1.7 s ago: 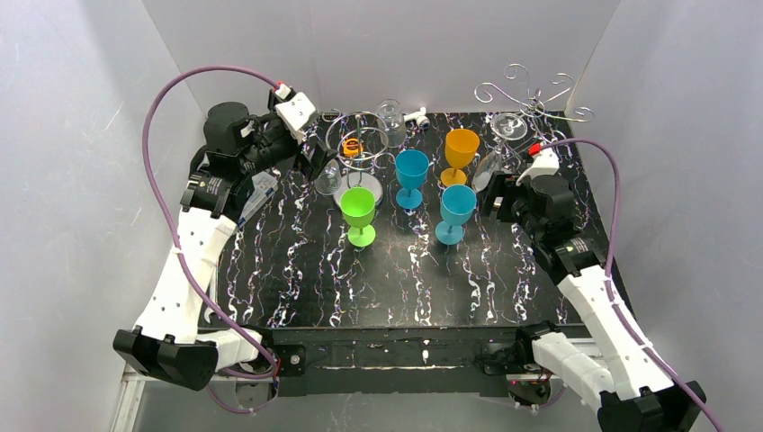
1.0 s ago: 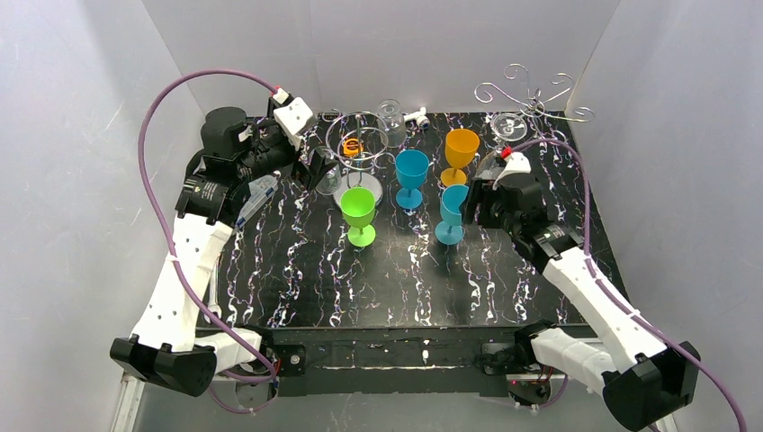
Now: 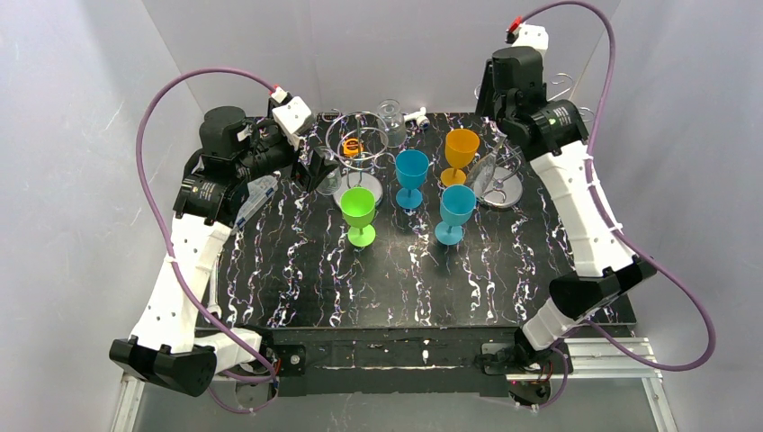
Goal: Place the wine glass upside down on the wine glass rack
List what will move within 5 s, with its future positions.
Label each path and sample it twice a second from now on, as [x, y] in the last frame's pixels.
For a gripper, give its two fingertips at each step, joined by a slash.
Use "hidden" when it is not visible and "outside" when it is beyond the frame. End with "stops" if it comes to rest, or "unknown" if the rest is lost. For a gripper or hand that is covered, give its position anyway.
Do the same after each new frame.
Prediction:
robot's left gripper: [311, 130]/[338, 163] [311, 130]/[338, 163] [311, 130]/[338, 163] [310, 129]/[337, 163] [309, 128]/[337, 161] [309, 128]/[337, 161] [315, 145]/[339, 178] [347, 189]/[358, 227] [356, 195]/[362, 227] [366, 214]/[367, 228] [368, 214]/[368, 215]
robot's right gripper: [488, 99]/[511, 102] [527, 91]/[547, 96] [536, 95]/[548, 97] [531, 99]/[539, 100] [532, 93]/[537, 93] [535, 94]/[535, 94] [537, 101]/[537, 101] [543, 108]/[543, 108] [539, 104]/[549, 107] [541, 90]/[570, 100] [541, 86]/[573, 100]

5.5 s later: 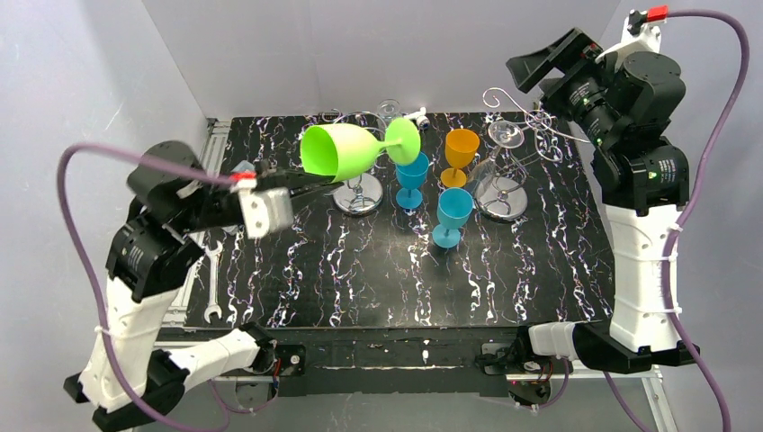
green wine glass: [354, 149] [381, 77] [385, 40] [376, 43] [371, 55] [466, 86] [542, 141] [574, 169] [576, 172] [577, 171] [568, 167]
robot's left gripper: [347, 176]/[347, 178] [386, 115]/[387, 117] [394, 73]/[395, 74] [387, 80]/[387, 81] [387, 99]/[391, 124] [342, 154]/[355, 193] [348, 148]/[363, 192] [355, 144]/[371, 188] [357, 143]/[372, 187] stops
robot's right gripper: [512, 60]/[542, 80] [488, 25]/[491, 45] [408, 33]/[413, 45] [372, 54]/[378, 61] [363, 74]/[372, 79] [440, 106]/[468, 103] [516, 178]/[551, 180] [538, 199]/[572, 205] [535, 197]/[568, 205] [560, 196]/[590, 208] [540, 183]/[570, 192]

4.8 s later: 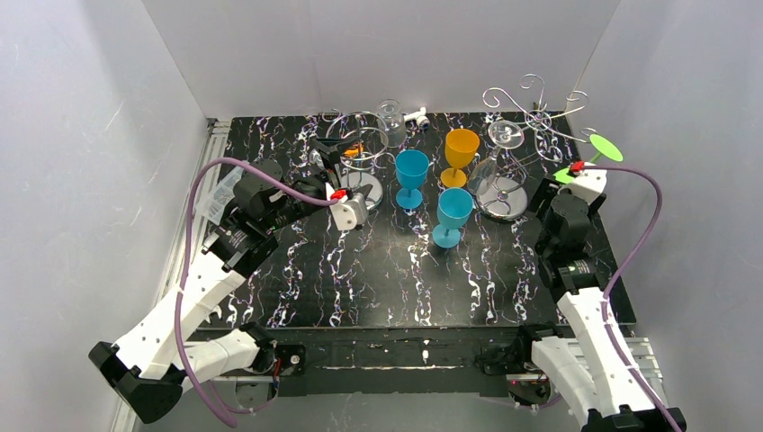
green wine glass: [577, 171] [556, 162] [540, 158] [531, 157] [537, 163] [542, 175] [544, 178] [538, 177] stops
robot's left gripper: [359, 139]/[373, 184] [360, 139]/[373, 184] [360, 144]/[373, 189] [360, 149]/[373, 193] [363, 149]/[376, 193] [363, 148]/[376, 192] [364, 148]/[376, 192] [364, 148]/[377, 192] [364, 156]/[379, 199] stops
robot's right gripper: [546, 188]/[576, 198] [532, 182]/[562, 188] [519, 180]/[549, 179] [512, 180]/[542, 176] [519, 187]/[551, 184] [524, 198]/[555, 197] [524, 199]/[556, 199] [522, 197]/[562, 198] [550, 169]/[596, 175] [548, 117]/[589, 131] [565, 118]/[598, 134]

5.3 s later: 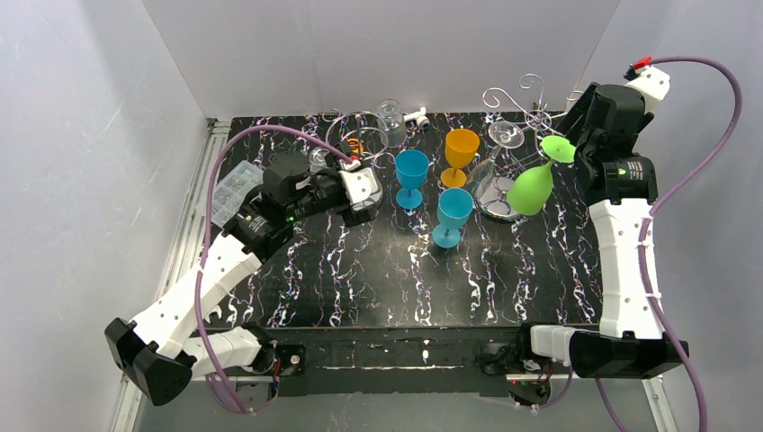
blue wine glass: [410, 178] [410, 178] [410, 178] [410, 178] [410, 178] [410, 178] [403, 179] [367, 225] [345, 248] [325, 252] [319, 252]
robot's left gripper: [365, 159]/[381, 201] [398, 170]/[402, 200] [419, 180]/[416, 203] [414, 183]/[412, 196] [423, 173]/[419, 199] [416, 174]/[415, 189] [403, 195]/[403, 196] [350, 244]/[350, 246] [344, 264]/[344, 265] [323, 255]/[322, 265] [335, 222]/[332, 265]
robot's right gripper: [576, 117]/[605, 133] [589, 118]/[617, 138] [589, 116]/[618, 137] [588, 109]/[617, 129] [584, 107]/[613, 127] [586, 105]/[615, 125] [587, 104]/[616, 124] stops

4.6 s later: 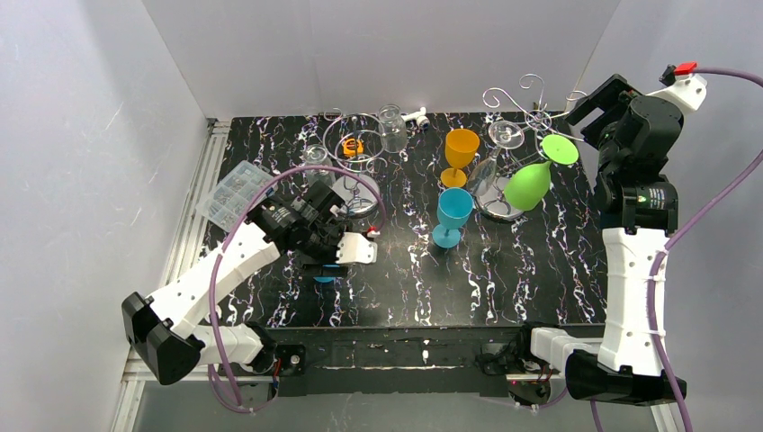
light blue wine glass: [452, 216] [452, 216] [452, 216] [452, 216] [449, 217] [426, 227] [391, 253] stops
robot's left gripper: [325, 245]/[322, 272] [343, 215]/[341, 260] [401, 203]/[389, 246] [454, 209]/[436, 236] [447, 223]/[444, 227] [417, 237]/[416, 238] [383, 267]/[380, 270] [398, 246]/[371, 275] [440, 175]/[421, 210] [454, 147]/[441, 178] [461, 144]/[448, 174]

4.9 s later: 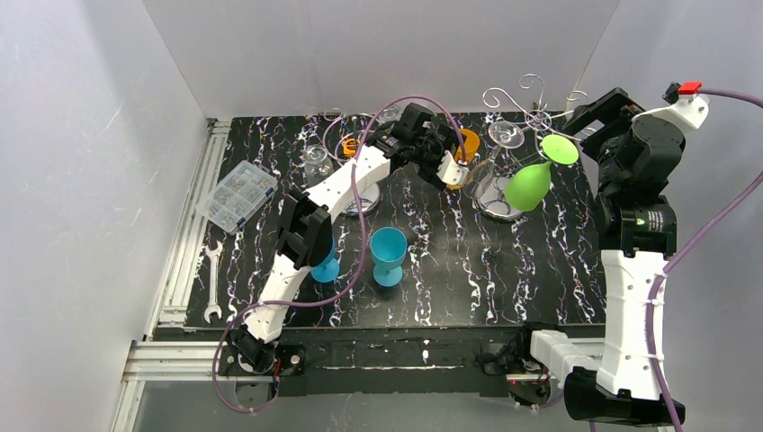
orange wine glass: [459, 156] [459, 157] [466, 160] [478, 164] [479, 164] [481, 165] [482, 166] [481, 165] [479, 163] [476, 161] [472, 159]
robot's left gripper: [461, 143]/[448, 173] [460, 154]/[448, 178] [452, 169]/[451, 170] [439, 178]/[438, 179] [437, 187]/[430, 200] [427, 162]/[422, 180] [412, 156]/[410, 177] [409, 161]/[406, 182] [405, 162]/[403, 183] [401, 160]/[400, 181] [393, 163]/[393, 185]
robot's right gripper: [582, 107]/[616, 132] [580, 107]/[614, 131] [580, 107]/[614, 131] [580, 107]/[614, 131] [580, 101]/[615, 125] [557, 93]/[586, 108] [526, 106]/[552, 115] [536, 104]/[549, 108] [543, 100]/[543, 100] [533, 97]/[533, 97] [522, 93]/[544, 92]

